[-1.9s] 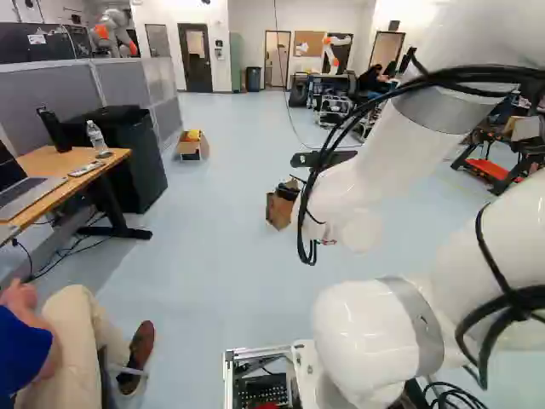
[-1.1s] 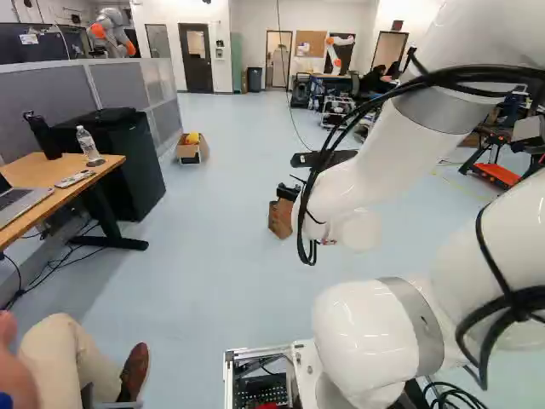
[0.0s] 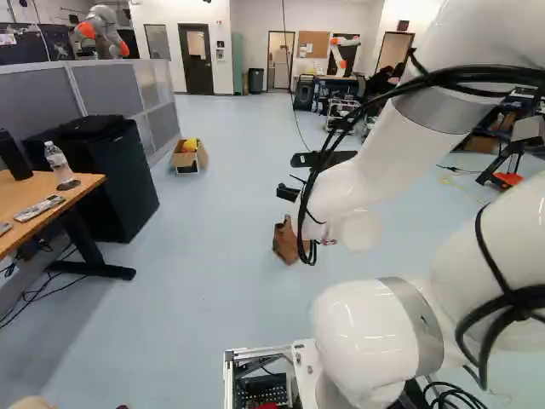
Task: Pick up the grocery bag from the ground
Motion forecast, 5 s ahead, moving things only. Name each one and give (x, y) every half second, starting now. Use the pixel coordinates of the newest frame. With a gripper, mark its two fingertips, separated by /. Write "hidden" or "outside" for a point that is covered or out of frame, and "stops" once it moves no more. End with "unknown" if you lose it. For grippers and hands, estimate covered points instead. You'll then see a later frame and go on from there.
brown paper grocery bag: (293, 236) (290, 249) (288, 264) (288, 276) stops
robot's right gripper: (281, 186)/(318, 185) (281, 186)/(318, 185) (281, 186)/(318, 185) (280, 183)/(316, 182) (278, 176)/(312, 175) (274, 168)/(306, 167) (273, 183)/(302, 182) (273, 210)/(302, 208) (272, 222)/(300, 220) (272, 230)/(299, 235) (273, 236)/(296, 251)

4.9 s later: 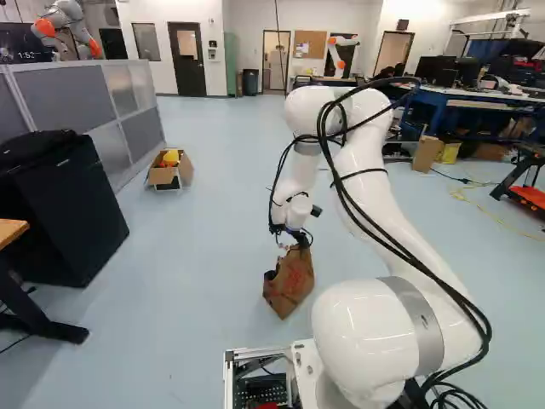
brown paper grocery bag: (290, 279) (290, 279) (290, 279) (290, 279) (288, 279) (284, 276) (284, 269) (284, 260) (285, 250) (286, 241) (288, 231)
robot's right gripper: (273, 234)/(296, 249) (272, 244)/(295, 259) (272, 253)/(293, 268) (271, 260)/(293, 274) (277, 265)/(286, 271) (281, 267)/(282, 268) (281, 259)/(283, 260) (282, 250)/(284, 251) (283, 240)/(284, 241) (284, 230)/(285, 231) (285, 218)/(287, 219)

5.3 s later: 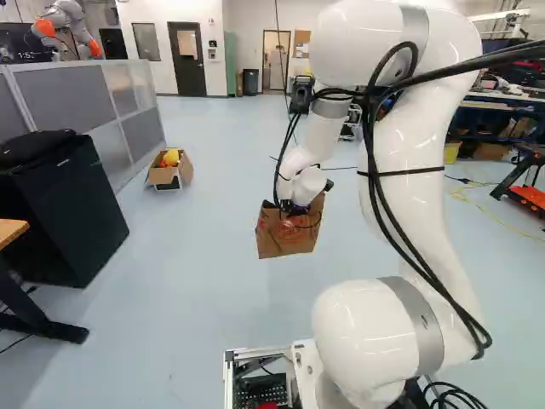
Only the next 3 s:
brown paper grocery bag: (289, 226) (290, 223) (291, 217) (293, 209) (294, 203) (291, 200) (290, 199)
robot's right gripper: (286, 215)/(287, 216) (286, 212)/(287, 213) (287, 206)/(289, 207) (290, 197)/(291, 198) (293, 190)/(294, 190) (295, 186)/(297, 186) (297, 184)/(299, 184)

